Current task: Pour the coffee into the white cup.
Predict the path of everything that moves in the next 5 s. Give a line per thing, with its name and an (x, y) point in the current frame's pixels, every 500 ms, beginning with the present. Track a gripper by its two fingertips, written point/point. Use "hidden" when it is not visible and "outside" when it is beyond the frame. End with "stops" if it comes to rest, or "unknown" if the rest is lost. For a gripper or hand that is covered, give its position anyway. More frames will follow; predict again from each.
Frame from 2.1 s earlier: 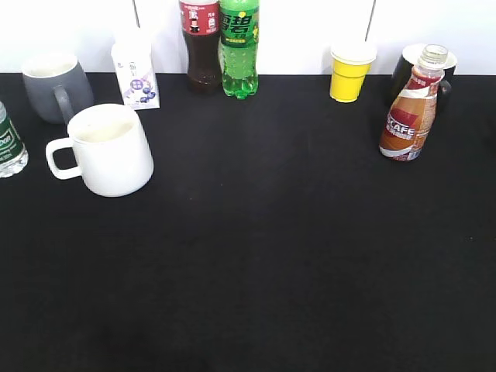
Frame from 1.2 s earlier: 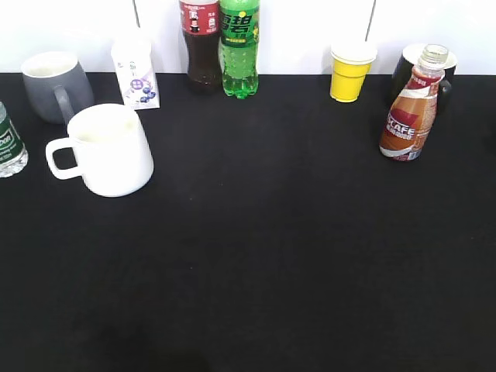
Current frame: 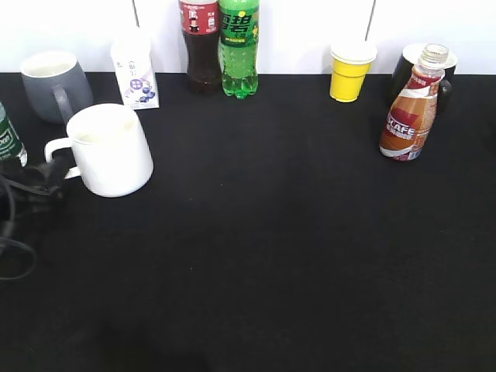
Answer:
white cup: (105, 150) (108, 146) (142, 141) (196, 115) (196, 115) (199, 117) (207, 122) (275, 114) (311, 108) (318, 106) (317, 109)
Nescafe coffee bottle: (412, 107) (412, 107) (412, 107) (412, 107) (413, 106) (413, 100) (414, 77) (417, 23) (421, 10) (422, 16) (420, 15)
robot's left gripper: (22, 165)/(61, 164) (60, 138)/(80, 138) (115, 109)/(119, 110) (174, 78)/(178, 80) (174, 79)/(178, 81) (174, 79)/(177, 81) (174, 79)/(178, 81) (263, 89)/(267, 92) (291, 67)/(295, 70) (290, 59)/(294, 61) (289, 62)/(293, 65)
robot's right gripper: outside outside outside outside (457, 135)/outside (390, 131)/(433, 126) (384, 123)/(415, 118) (373, 34)/outside (387, 29)/outside (388, 35)/outside (393, 30)/outside

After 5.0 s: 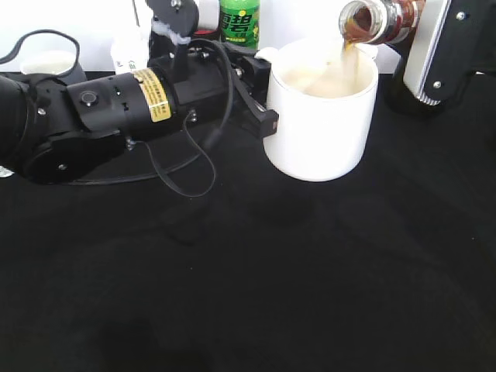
white cup: (317, 109) (317, 112) (317, 115) (318, 120) (319, 127) (295, 126) (209, 111) (160, 121) (145, 135) (141, 139) (141, 139)
Nescafe coffee bottle: (420, 15) (418, 17) (416, 18) (415, 20) (415, 18) (416, 11) (419, 2) (423, 8) (430, 19) (418, 98) (408, 129)
robot's left gripper: (289, 62)/(293, 65) (289, 63)/(293, 65) (288, 65)/(292, 67) (294, 75)/(298, 77) (298, 81)/(302, 84) (291, 73)/(295, 75) (188, 71)/(192, 72) (112, 124)/(116, 124) (95, 126)/(113, 128) (63, 108)/(83, 114) (57, 122)/(78, 128)
robot's right gripper: (393, 30)/outside (397, 25)/outside (400, 24)/outside (402, 23)/outside (404, 21)/outside (396, 23)/outside (384, 11)/outside (384, 10)/outside (384, 12)/outside (380, 126)/(417, 120) (382, 165)/(423, 159)

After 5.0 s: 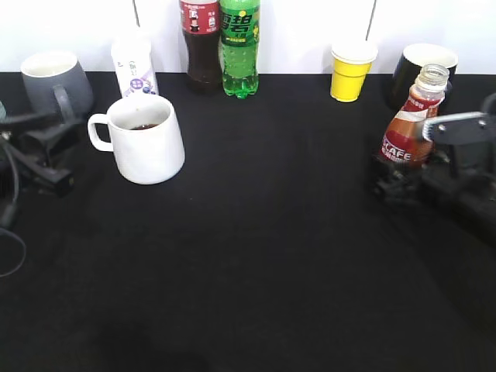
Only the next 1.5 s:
robot's left gripper: (57, 122)/(78, 128) outside outside outside
robot's right gripper: (382, 165)/(423, 159) (448, 142)/outside outside outside

